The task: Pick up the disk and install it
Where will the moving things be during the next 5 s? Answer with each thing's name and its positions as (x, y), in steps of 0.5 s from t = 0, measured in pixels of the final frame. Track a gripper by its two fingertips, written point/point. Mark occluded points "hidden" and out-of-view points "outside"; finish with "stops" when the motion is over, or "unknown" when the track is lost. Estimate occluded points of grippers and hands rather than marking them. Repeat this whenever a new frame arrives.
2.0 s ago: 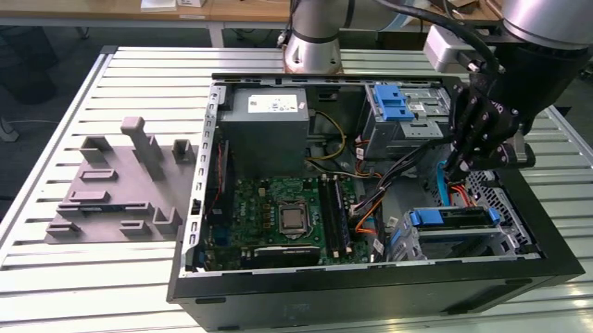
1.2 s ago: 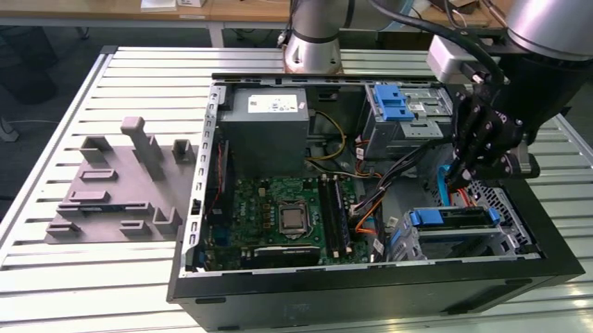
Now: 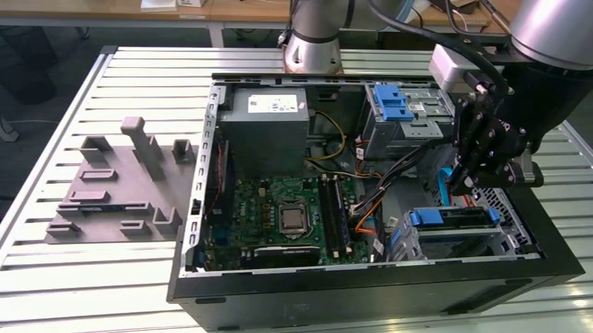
gripper: (458, 185)/(460, 190) (456, 184)/(458, 189) (456, 189)/(458, 194) (457, 196)/(459, 201) (457, 196)/(459, 202) (458, 197)/(461, 202) (458, 200)/(460, 205) (458, 203)/(461, 208) stops

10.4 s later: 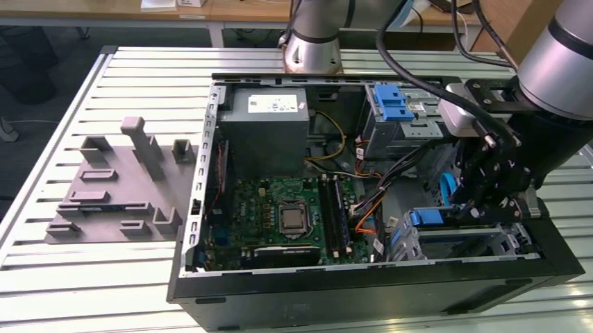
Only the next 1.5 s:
gripper: (460, 202)/(467, 217) (462, 199)/(469, 214) (465, 197)/(471, 211) (468, 203)/(468, 204)

